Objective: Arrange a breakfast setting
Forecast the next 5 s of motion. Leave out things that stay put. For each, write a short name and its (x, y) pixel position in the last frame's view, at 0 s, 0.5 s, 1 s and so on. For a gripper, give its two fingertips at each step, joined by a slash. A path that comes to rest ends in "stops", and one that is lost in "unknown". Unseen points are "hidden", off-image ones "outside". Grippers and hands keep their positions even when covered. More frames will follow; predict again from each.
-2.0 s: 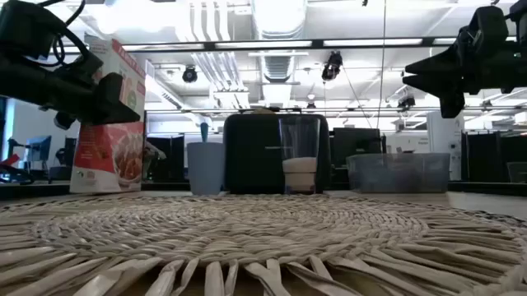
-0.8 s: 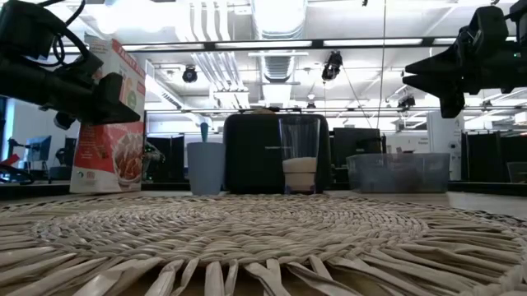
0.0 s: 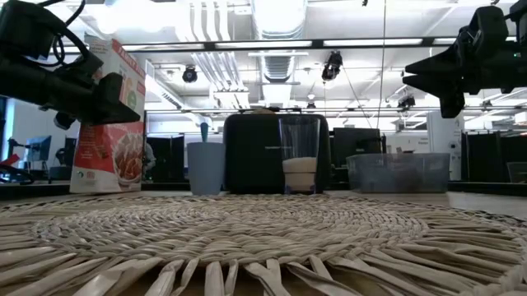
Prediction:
red and white cereal box: (110, 115) (110, 115) (110, 115) (110, 115) (110, 115) (110, 115) (110, 115) (110, 115) (111, 115) (117, 116) (121, 118)
robot's left gripper: (137, 118)/(138, 117) (137, 118)/(138, 117) (137, 118)/(138, 117) (137, 118)/(138, 117) (137, 118)/(138, 117) (137, 118)/(138, 117) (137, 118)/(138, 117) (137, 118)/(138, 117) (137, 118)/(138, 117) (144, 113)/(146, 111) (152, 85)/(153, 83)

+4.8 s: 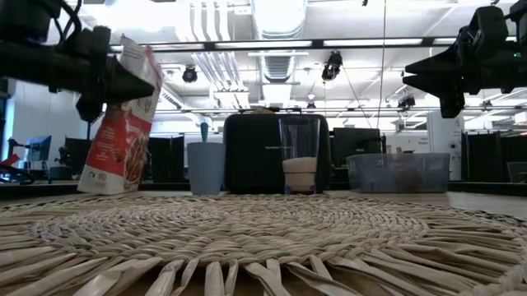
red and white cereal box: (124, 118) (117, 118) (111, 117) (105, 116) stops
round woven placemat: (247, 238) (247, 238) (247, 238) (247, 238) (247, 238) (247, 238) (247, 238) (247, 238) (247, 238) (258, 235) (290, 227)
robot's left gripper: (153, 91)/(154, 89) (140, 84)/(142, 83) (137, 79)/(138, 76) (132, 108)/(133, 106) (146, 124)/(148, 119) (161, 151)/(163, 145) (203, 159)/(206, 152) (217, 183)/(219, 183) (212, 197)/(211, 198) (226, 222)/(226, 224) (269, 211)/(272, 212)

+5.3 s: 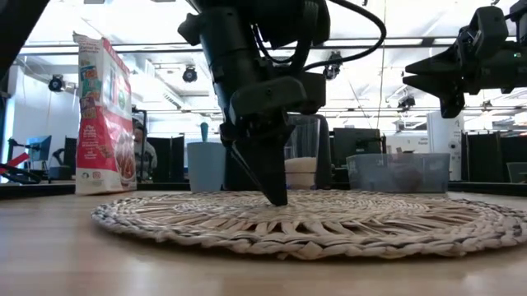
white bowl with blue pattern: hidden hidden hidden hidden hidden hidden hidden hidden hidden (81, 87) (181, 134)
robot's left gripper: (277, 208)/(280, 209) (281, 120)/(283, 115) (48, 49)/(36, 40) outside outside outside outside outside outside (152, 83)/(152, 82) (212, 122)/(212, 122)

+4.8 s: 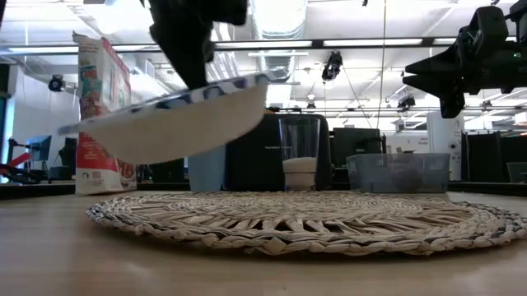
white bowl with blue pattern: (172, 120) (194, 156) (210, 175) (214, 178) stops
black plate: hidden hidden hidden hidden hidden hidden hidden hidden hidden (11, 149) (29, 64)
robot's left gripper: (205, 103)/(205, 103) (216, 141)/(216, 141) (225, 148)/(225, 149) (206, 131)/(204, 131) (13, 83)/outside outside outside outside outside outside outside

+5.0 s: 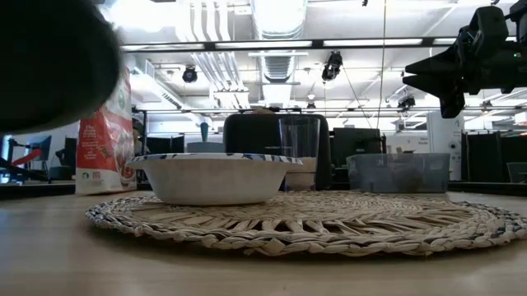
black plate: (29, 64) (202, 27) (318, 20) (370, 46) (394, 78) (407, 104) (405, 127) (396, 148) (387, 170) (393, 186) (393, 186)
robot's left gripper: outside outside outside (332, 39)/(332, 39) (377, 81)/(377, 81) (395, 109)/(395, 109) (412, 128)/(412, 128) (403, 140)/(403, 140) (404, 140)/(409, 141) (419, 106)/(427, 105) (324, 39)/(326, 37)

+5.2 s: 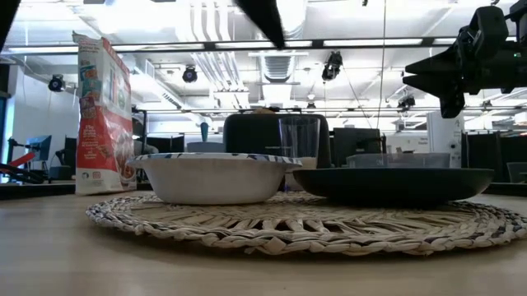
clear glass with white contents: (300, 155) (300, 155) (300, 155) (300, 155) (300, 155) (298, 153) (295, 149) (291, 144) (286, 136) (279, 133) (267, 143)
robot's left gripper: (281, 47)/(281, 45) (248, 62)/(247, 60) (244, 88)/(246, 89) (286, 92)/(287, 97) (297, 108)/(297, 112) (294, 127)/(294, 131) (295, 130)/(294, 130) (274, 115)/(274, 115) (266, 108)/(266, 108) (269, 105)/(268, 105) (253, 116)/(252, 116)

